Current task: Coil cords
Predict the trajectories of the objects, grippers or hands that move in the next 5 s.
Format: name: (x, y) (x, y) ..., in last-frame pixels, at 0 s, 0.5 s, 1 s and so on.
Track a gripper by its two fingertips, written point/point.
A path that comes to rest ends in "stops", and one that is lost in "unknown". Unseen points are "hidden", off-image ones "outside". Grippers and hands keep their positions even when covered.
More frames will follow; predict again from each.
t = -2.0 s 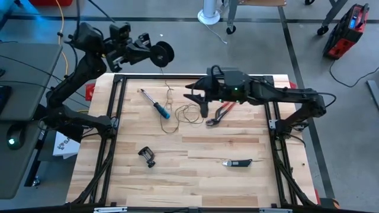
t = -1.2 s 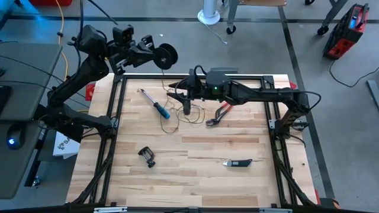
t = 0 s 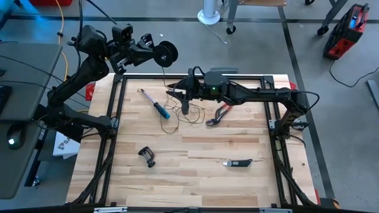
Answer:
black spool: (166, 54) (166, 53) (166, 53) (165, 54) (165, 57) (164, 60) (168, 79) (174, 84) (178, 82) (173, 77) (174, 87)
thin tan cord: (181, 111) (181, 111) (181, 111) (182, 110) (183, 110) (185, 109) (186, 109) (187, 109) stops
robot's left gripper: (158, 54)/(158, 54) (158, 53)/(158, 53) (158, 53)/(158, 53) (158, 53)/(158, 53) (156, 48)/(156, 48) (159, 59)/(159, 59) (164, 77)/(164, 77) (173, 88)/(173, 88) (175, 75)/(175, 75) (167, 75)/(167, 75) (167, 86)/(167, 86)
robot's right gripper: (166, 92)/(167, 87) (166, 90)/(167, 85) (165, 90)/(166, 87) (166, 89)/(166, 87) (174, 93)/(174, 93) (195, 94)/(195, 94) (201, 84)/(201, 84) (200, 82)/(200, 82) (200, 86)/(200, 86) (202, 83)/(202, 83) (207, 73)/(207, 73)

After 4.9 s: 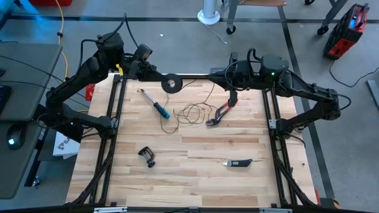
black spool: (172, 83) (185, 99) (193, 84) (193, 71) (182, 62) (169, 54) stops
thin tan cord: (189, 109) (189, 108) (187, 110) (185, 111) (185, 110) (182, 110) stops
robot's left gripper: (168, 81)/(168, 81) (181, 94)/(181, 94) (191, 83)/(191, 83) (189, 61)/(189, 61) (173, 51)/(173, 51) (164, 55)/(164, 55) (163, 53)/(163, 53) stops
robot's right gripper: (206, 76)/(206, 76) (202, 71)/(202, 71) (192, 81)/(192, 81) (187, 87)/(187, 87) (188, 86)/(188, 86) (188, 90)/(189, 87) (176, 90)/(178, 84) (171, 86)/(174, 79) (171, 81)/(174, 74) (168, 84)/(170, 77) (169, 81)/(170, 75)

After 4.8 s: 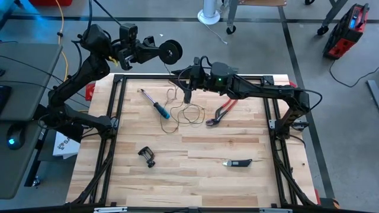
black spool: (171, 52) (171, 52) (172, 52) (171, 52) (171, 50) (171, 49) (171, 50) (172, 51) (174, 53) (171, 51) (166, 61)
robot's left gripper: (164, 51)/(164, 51) (165, 51)/(165, 51) (165, 51)/(165, 51) (164, 51)/(164, 51) (164, 50)/(164, 50) (164, 48)/(164, 48) (164, 49)/(164, 49) (164, 50)/(164, 50) (167, 52)/(167, 52) (163, 47)/(163, 47) (160, 60)/(160, 60)
robot's right gripper: (169, 80)/(171, 74) (169, 81)/(170, 76) (166, 82)/(167, 79) (169, 80)/(170, 78) (169, 80)/(170, 77) (169, 80)/(170, 77) (169, 81)/(170, 77) (169, 81)/(170, 77) (169, 78)/(169, 77) (170, 84)/(170, 84) (183, 90)/(183, 90)

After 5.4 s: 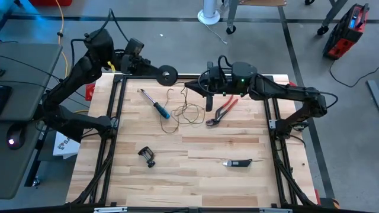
black spool: (167, 76) (169, 75) (172, 87) (191, 86) (192, 64) (182, 47) (181, 48) (179, 48) (178, 45) (167, 37) (153, 30)
thin tan cord: (183, 109) (184, 109) (184, 109) (182, 109) (182, 108) (182, 106) (183, 106) (182, 106) (182, 104) (181, 103) (179, 101)
robot's left gripper: (162, 72)/(162, 72) (164, 72)/(164, 72) (168, 84)/(168, 84) (187, 83)/(187, 83) (185, 60)/(185, 60) (175, 46)/(175, 46) (173, 46)/(173, 46) (172, 46)/(172, 46) (170, 43)/(170, 43) (166, 35)/(166, 35) (151, 35)/(151, 35)
robot's right gripper: (185, 85)/(185, 85) (187, 84)/(187, 84) (190, 77)/(190, 77) (183, 74)/(183, 74) (181, 75)/(181, 73) (178, 78)/(180, 72) (174, 77)/(177, 71) (177, 73)/(178, 70) (178, 73)/(178, 73) (176, 86)/(176, 86) (179, 94)/(179, 94)

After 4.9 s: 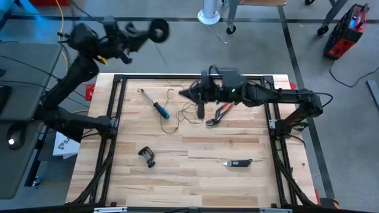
black spool: (158, 31) (154, 37) (162, 41) (166, 41) (167, 41) (169, 42) (172, 44) (171, 43) (171, 43) (171, 43) (168, 50)
robot's left gripper: (153, 33)/(153, 33) (149, 40)/(149, 40) (155, 42)/(155, 42) (161, 42)/(161, 42) (160, 40)/(160, 40) (163, 43)/(163, 43) stops
robot's right gripper: (179, 93)/(179, 93) (182, 90)/(182, 90) (171, 88)/(173, 82) (171, 80)/(174, 73) (169, 81)/(172, 75) (169, 81)/(172, 75) (169, 83)/(172, 76) (169, 82)/(172, 76) (170, 80)/(171, 78) stops

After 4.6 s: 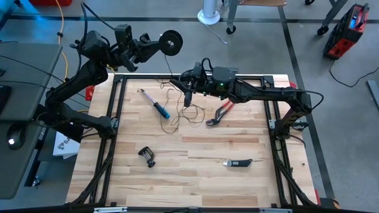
black spool: (171, 43) (167, 52) (163, 60) (168, 71) (176, 84) (184, 92) (192, 85) (185, 63) (177, 44) (172, 50) (172, 62)
thin tan cord: (178, 103) (181, 105) (183, 106) (185, 107) (186, 107) (187, 108) (184, 109) (182, 105) (181, 102) (179, 103) (179, 105)
robot's left gripper: (164, 43)/(164, 43) (162, 40)/(162, 40) (157, 58)/(157, 58) (159, 66)/(159, 66) (175, 84)/(175, 84) (180, 90)/(180, 90) (188, 81)/(188, 81) (182, 61)/(182, 61) (168, 40)/(168, 40) (162, 49)/(162, 49) (166, 61)/(166, 61)
robot's right gripper: (170, 80)/(171, 77) (171, 81)/(171, 81) (184, 88)/(184, 88) (193, 84)/(193, 84) (193, 81)/(193, 81) (192, 75)/(192, 75) (184, 73)/(184, 73) (182, 77)/(182, 77) (181, 82)/(181, 82) (184, 91)/(187, 82) (176, 82)/(179, 73)

